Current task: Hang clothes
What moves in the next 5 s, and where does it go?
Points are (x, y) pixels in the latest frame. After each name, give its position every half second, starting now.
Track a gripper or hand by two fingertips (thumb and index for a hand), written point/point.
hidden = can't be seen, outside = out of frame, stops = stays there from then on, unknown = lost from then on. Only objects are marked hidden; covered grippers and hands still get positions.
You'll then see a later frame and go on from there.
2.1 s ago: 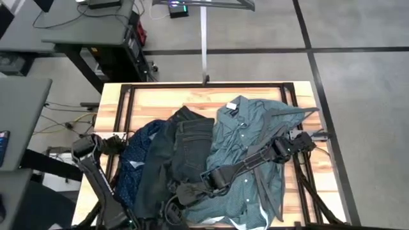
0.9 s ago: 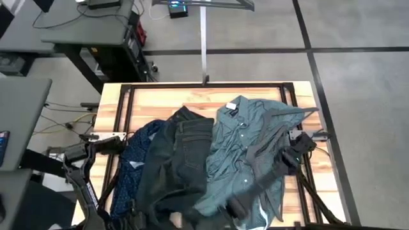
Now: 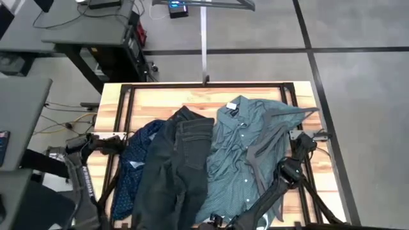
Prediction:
left gripper: outside outside outside outside outside outside outside outside (128, 201)/(127, 210) (132, 180)/(130, 188) (140, 160)/(138, 166)
right gripper: outside outside outside outside outside outside (181, 228)/(188, 229) (184, 198)/(191, 199) (187, 161)/(196, 161) (189, 134)/(199, 135) (190, 127)/(196, 127)

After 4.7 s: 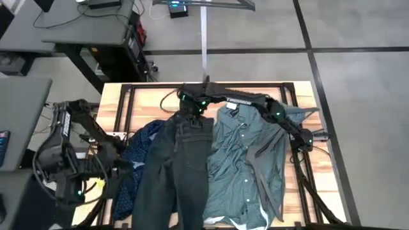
dark jeans: (174, 171) (174, 171) (173, 170) (171, 169) (166, 166) stops
navy dotted shirt: (135, 165) (135, 165) (134, 167) (134, 169) (132, 172) stops
left gripper: (134, 165)/(133, 173) (143, 156)/(142, 162) (142, 155)/(141, 160) (142, 153)/(141, 159) (142, 151)/(141, 157) (146, 145)/(146, 151) (149, 144)/(149, 150) (145, 148)/(145, 154) (148, 165)/(147, 171) (163, 203)/(159, 208) (168, 216)/(164, 221)
right gripper: (190, 127)/(199, 127) (190, 127)/(194, 127) (186, 119)/(190, 120) (182, 111)/(185, 112) (173, 96)/(175, 98) (171, 99)/(175, 103) (173, 93)/(178, 95) (201, 146)/(210, 148) (204, 185)/(214, 186) (214, 198)/(224, 199) (217, 202)/(227, 203)

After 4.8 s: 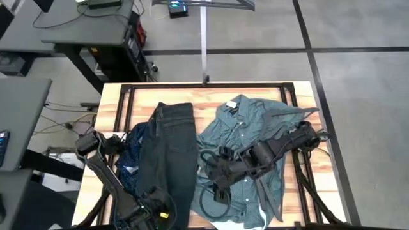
dark jeans: (167, 168) (167, 168) (167, 168) (168, 169) (168, 173) (166, 180) (166, 182) stops
left gripper: (167, 216)/(164, 221) (168, 217)/(164, 221) (169, 218)/(166, 221) (165, 218)/(164, 220) (152, 214)/(151, 216) (138, 214)/(137, 216) (130, 216)/(129, 218) (132, 214)/(131, 217) (136, 208)/(135, 213) (140, 196)/(137, 203) (150, 181)/(145, 189)
right gripper: (217, 203)/(227, 204) (217, 202)/(227, 203) (217, 201)/(227, 202) (219, 204)/(230, 205) (224, 211)/(234, 212) (222, 210)/(233, 211) (224, 219)/(234, 221) (221, 224)/(232, 226) (209, 197)/(218, 198) (195, 161)/(204, 161) (191, 149)/(200, 149)

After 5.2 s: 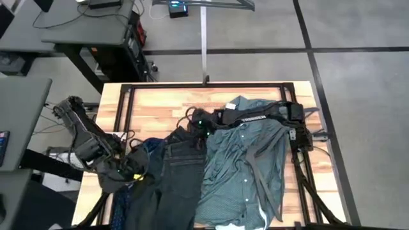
dark jeans: (169, 183) (169, 183) (169, 183) (167, 178) (166, 173) (172, 165) (177, 160) (178, 158) (178, 162) stops
navy dotted shirt: (134, 178) (134, 178) (134, 178) (134, 176) (133, 174) (138, 161) (142, 151) stops
left gripper: (155, 176)/(150, 183) (155, 175)/(151, 180) (154, 175)/(152, 178) (157, 168)/(155, 171) (160, 162)/(159, 164) (166, 149)/(165, 152) (171, 142)/(169, 144) (171, 141)/(169, 144) (175, 124)/(170, 128) (177, 118)/(171, 124) (180, 135)/(173, 142)
right gripper: (192, 149)/(201, 150) (194, 151)/(200, 152) (195, 153)/(198, 153) (191, 134)/(193, 135) (186, 115)/(189, 116) (193, 90)/(195, 92) (198, 70)/(200, 73) (197, 68)/(199, 72) (195, 74)/(201, 76) (204, 80)/(217, 82) (207, 91)/(224, 94)
human hand: outside outside outside outside outside outside (207, 224)/(223, 219) (213, 222)/(229, 213) (217, 226)/(233, 215) outside outside

